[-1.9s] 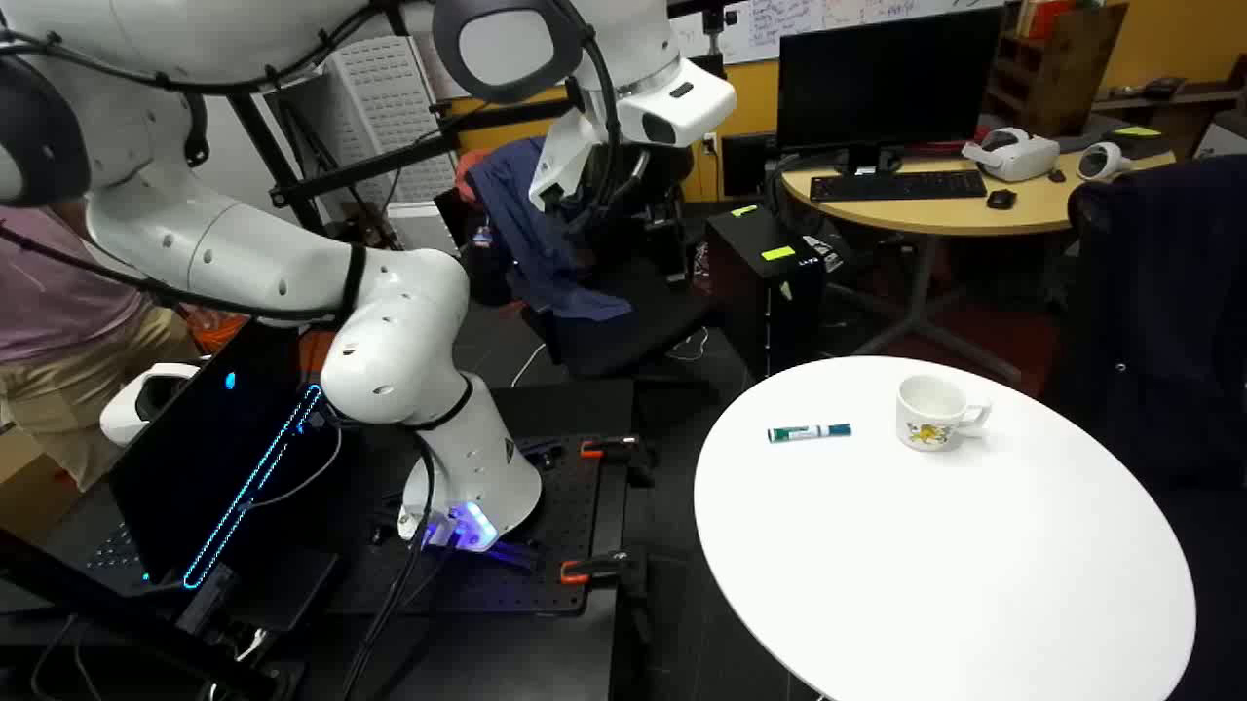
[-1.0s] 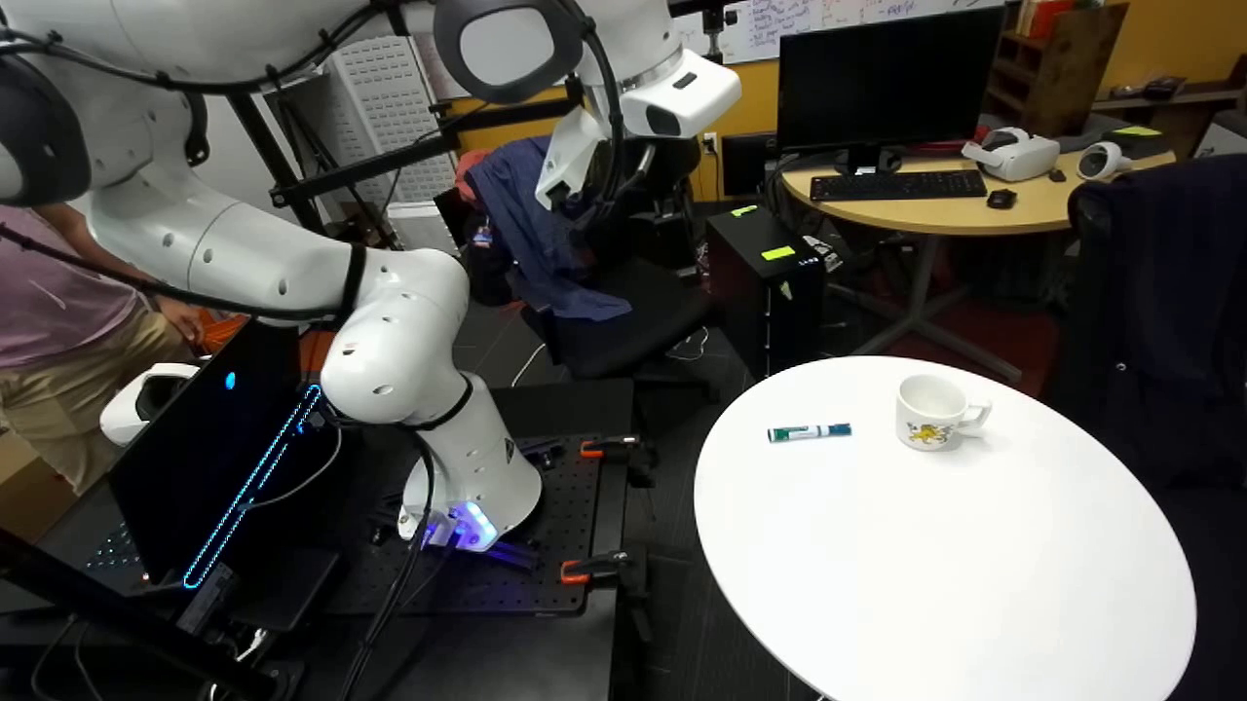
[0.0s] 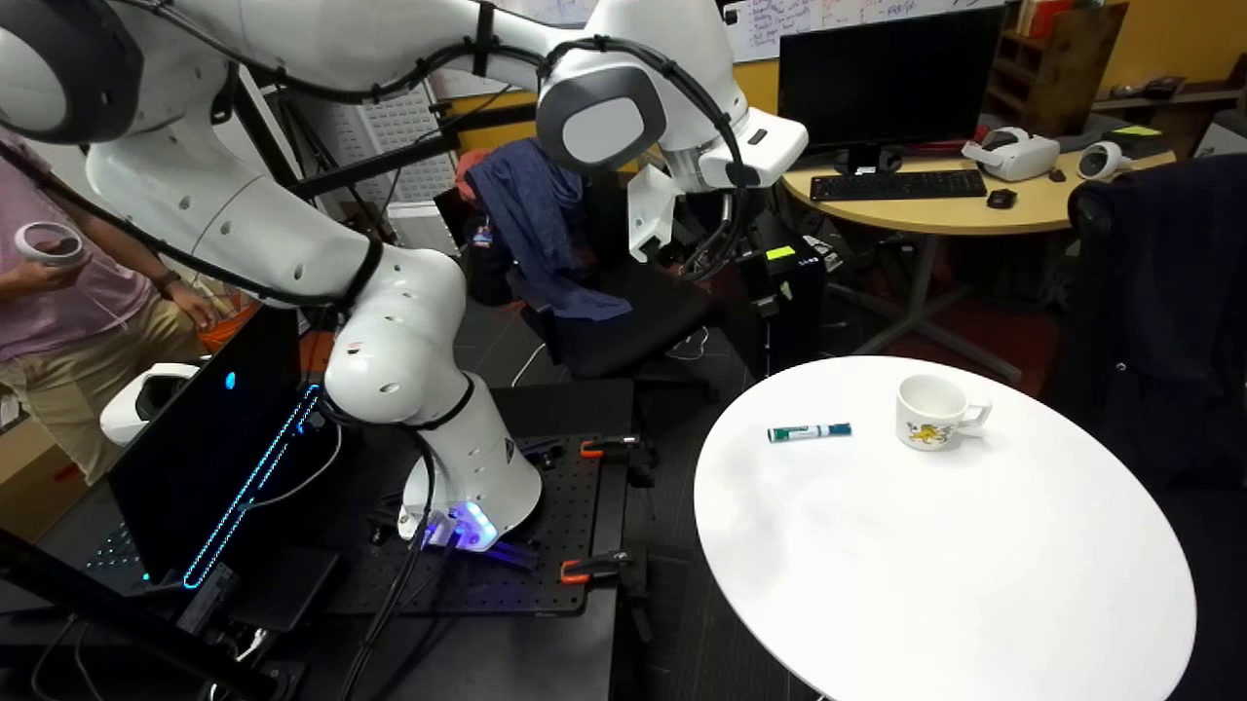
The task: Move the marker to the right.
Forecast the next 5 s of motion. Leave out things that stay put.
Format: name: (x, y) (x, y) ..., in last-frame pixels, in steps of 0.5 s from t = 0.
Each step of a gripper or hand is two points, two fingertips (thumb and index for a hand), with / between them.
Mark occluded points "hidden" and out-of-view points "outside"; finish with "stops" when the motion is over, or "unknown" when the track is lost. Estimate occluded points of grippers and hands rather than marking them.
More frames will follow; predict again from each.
human hand on the left: (62, 251)/(86, 267) (85, 258)/(110, 272) (109, 271)/(129, 284) (116, 281)/(134, 295) (122, 292)/(142, 306) (128, 299)/(149, 314) (132, 303)/(152, 319) (136, 305)/(155, 321) (139, 307)/(159, 322) stops
human hand on the right: (218, 304)/(212, 327) (230, 296)/(226, 317) (234, 292)/(230, 315) stops
gripper: (772, 310)/(756, 266) (790, 330)/(772, 289) (810, 341)/(794, 302) (808, 368)/(798, 329) (826, 389)/(813, 351) (834, 411)/(821, 372) (828, 423)/(818, 385) (821, 433)/(812, 396) (820, 442)/(810, 405) stops

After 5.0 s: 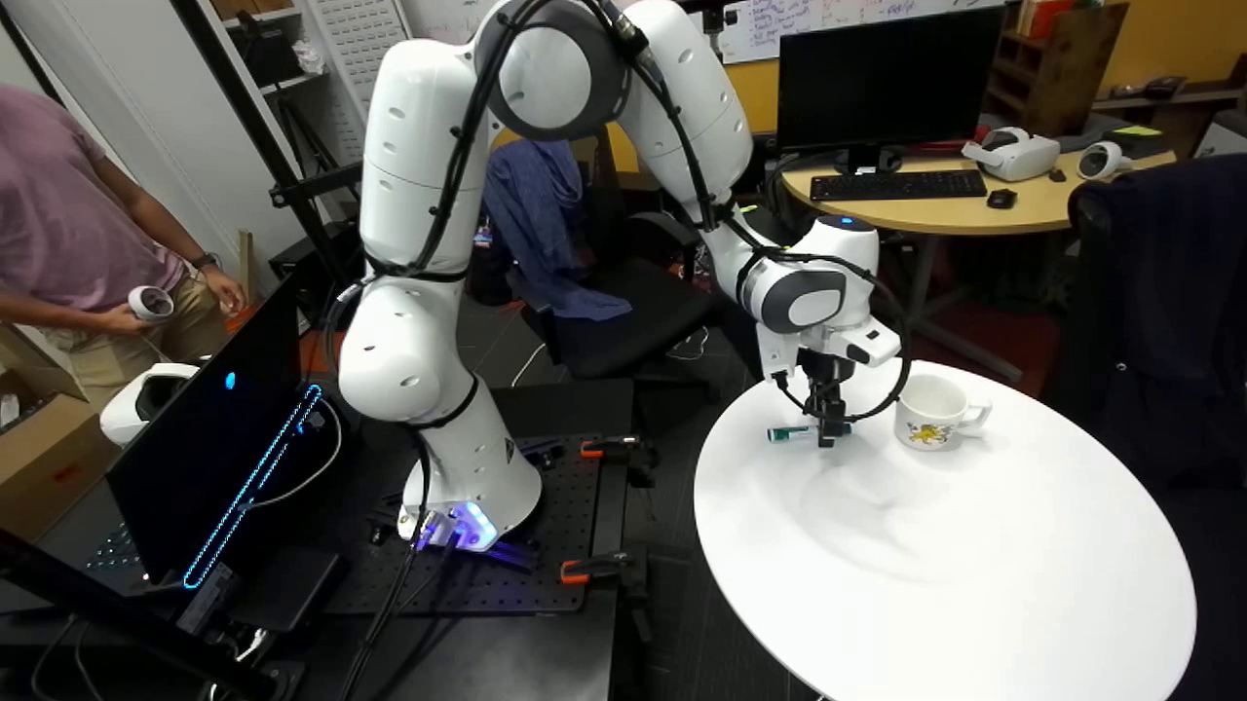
green and white marker: (809, 432) (809, 432) (809, 433) (811, 433) (813, 415) (825, 416) (850, 445) (877, 472) (911, 494) (928, 512) (931, 527)
human hand on the left: (146, 310)/(166, 323) (148, 310)/(168, 323) (147, 308)/(167, 322) (137, 300)/(157, 316) (94, 299)/(113, 317) (61, 312)/(80, 331) (61, 342)/(81, 359) (93, 361)/(109, 380) (113, 381)/(124, 400) (120, 391)/(130, 410) (122, 393)/(132, 412)
gripper: (826, 444)/(816, 409) (825, 447)/(815, 415) (822, 445)/(817, 428) (822, 440)/(820, 432) (829, 421)/(827, 413) (830, 416)/(827, 408) (866, 449)/(862, 440) (892, 481)/(889, 470) (929, 501)/(925, 489) (956, 527)/(951, 514) (956, 550)/(951, 537)

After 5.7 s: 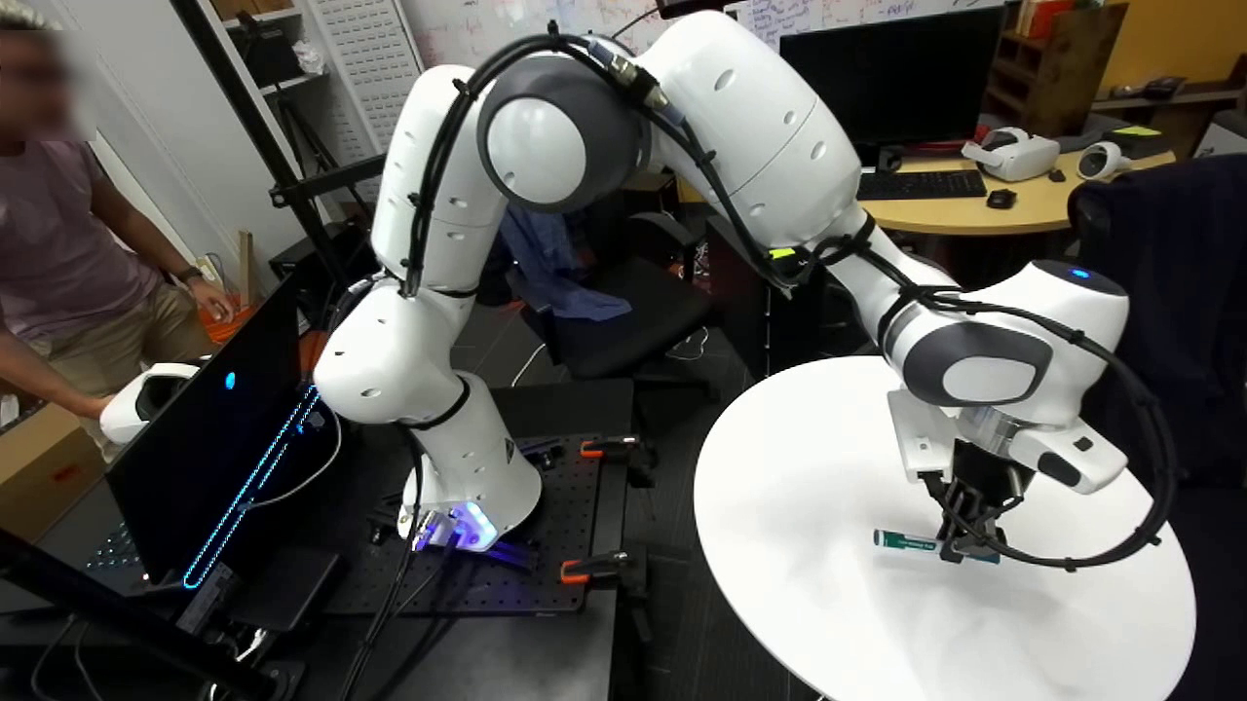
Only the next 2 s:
human hand on the left: (125, 395)/(134, 415) (118, 386)/(128, 405) (95, 365)/(108, 383) (35, 323)/(55, 342) (4, 315)/(21, 333)
gripper: (951, 558)/(947, 546) (956, 567)/(946, 534) (970, 569)/(952, 511) (949, 517)/(939, 462) (899, 458)/(898, 403)

